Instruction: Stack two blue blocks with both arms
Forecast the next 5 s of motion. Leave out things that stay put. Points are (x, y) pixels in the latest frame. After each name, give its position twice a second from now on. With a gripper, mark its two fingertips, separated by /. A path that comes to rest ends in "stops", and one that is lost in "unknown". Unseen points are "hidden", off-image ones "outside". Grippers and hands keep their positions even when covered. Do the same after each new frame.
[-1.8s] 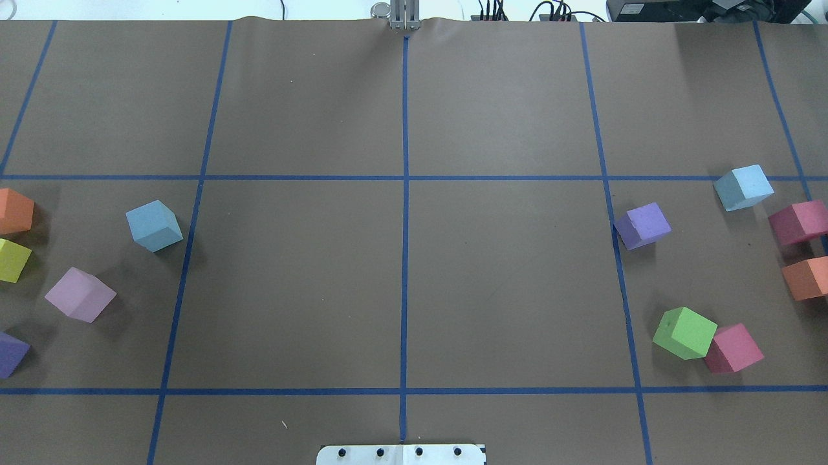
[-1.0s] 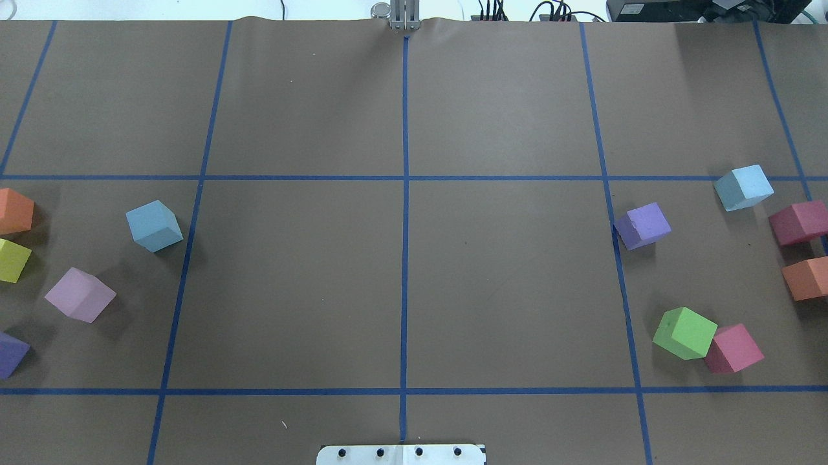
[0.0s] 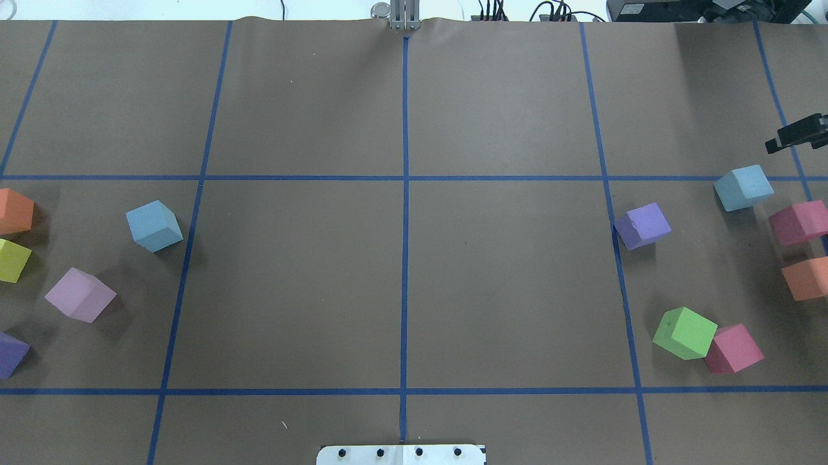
light blue block: (744, 187) (744, 187) (744, 187) (744, 187) (744, 187) (744, 187) (744, 187) (744, 187) (744, 187) (743, 185) (735, 171)
robot's right gripper: (772, 147)/(813, 142) (728, 173)/(769, 163) (737, 176)/(775, 159) (744, 175)/(782, 154) (742, 185)/(780, 165) (734, 185)/(771, 165) (733, 187)/(770, 167) (730, 188)/(766, 168) (730, 188)/(763, 169) (734, 186)/(755, 175) (725, 171)/(747, 159)

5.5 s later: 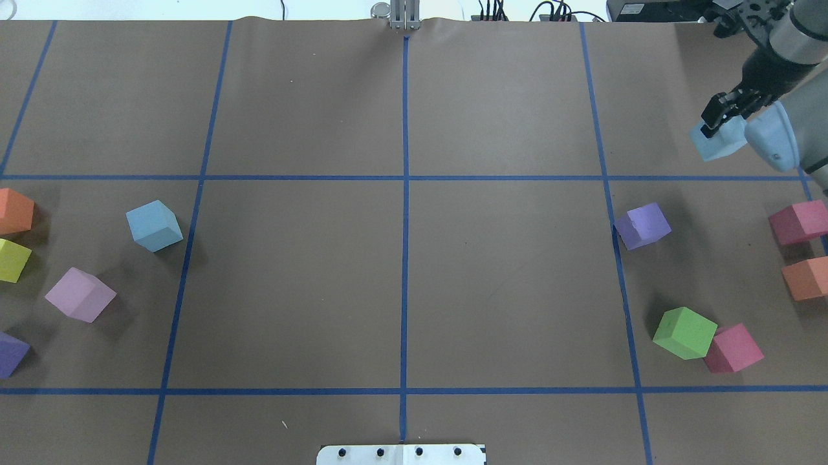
light blue block: (719, 136) (595, 157) (481, 215) (442, 237) (412, 261) (406, 273) stops
robot's left gripper: outside outside outside outside/(31, 103) (70, 133)/(119, 123) (97, 146)/(145, 132) (103, 151)/(151, 137) (94, 167)/(143, 152) (94, 195)/(143, 177) (121, 205)/(168, 189) (127, 217)/(175, 202)
robot's right gripper: (703, 133)/(730, 122) (568, 153)/(600, 149) (466, 209)/(498, 209) (428, 231)/(459, 232) (398, 254)/(429, 256) (391, 269)/(423, 271) (384, 269)/(430, 271) (399, 239)/(448, 238) (457, 199)/(506, 195) (480, 186)/(529, 180) (485, 184)/(533, 178)

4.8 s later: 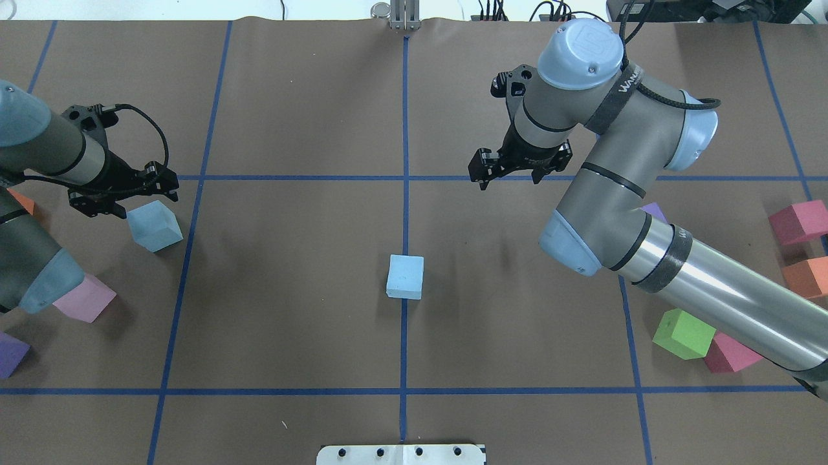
light blue block: (154, 226) (154, 226) (154, 226) (154, 226) (154, 226) (154, 226) (160, 225) (177, 216) (241, 195) (323, 215) (369, 244)
robot's left gripper: (125, 211)/(173, 196) (128, 220)/(176, 205) (131, 224)/(179, 210) (129, 227)/(177, 215) (128, 227)/(176, 216) (133, 228)/(174, 218) (140, 227)/(170, 220) (154, 220)/(185, 214) (227, 190)/(258, 184) (312, 206)/(344, 205) (360, 238)/(394, 243)
robot's right gripper: (483, 185)/(532, 179) (499, 173)/(547, 167) (622, 114)/(669, 102) (744, 79)/(792, 64) (804, 64)/outside (825, 59)/outside outside outside outside outside outside

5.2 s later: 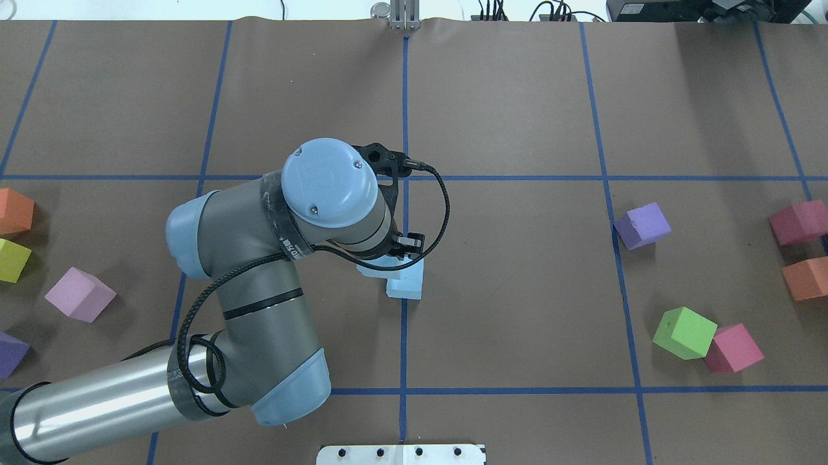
light blue block: (382, 254) (399, 257) (400, 257) (399, 257) (400, 259) (402, 263) (404, 268) stops
robot's left gripper: (366, 245)/(400, 251) (384, 246)/(416, 254) (386, 247)/(418, 254) (383, 248)/(415, 255) (383, 249)/(415, 255) (385, 254)/(418, 260) (387, 260)/(420, 266) (390, 263)/(423, 268) (389, 263)/(423, 268) (381, 261)/(430, 269) (384, 238)/(439, 246)

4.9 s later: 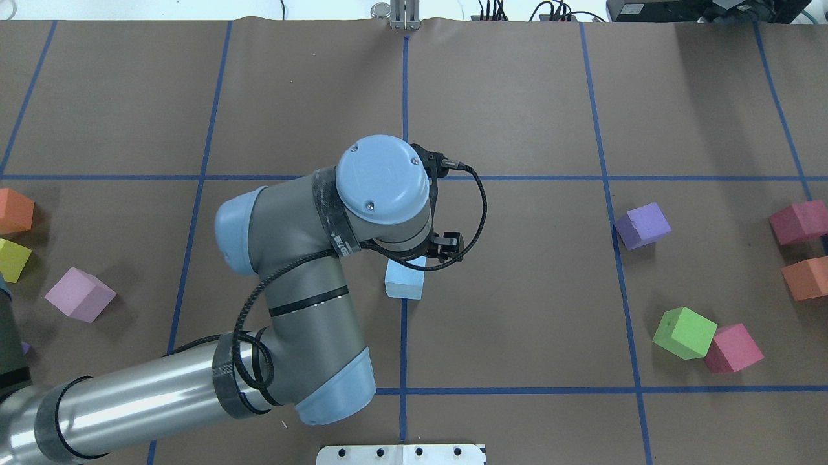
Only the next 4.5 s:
robot's left gripper: (385, 248)/(439, 256) (318, 161)/(378, 169) (72, 76)/(129, 92) outside outside outside stops

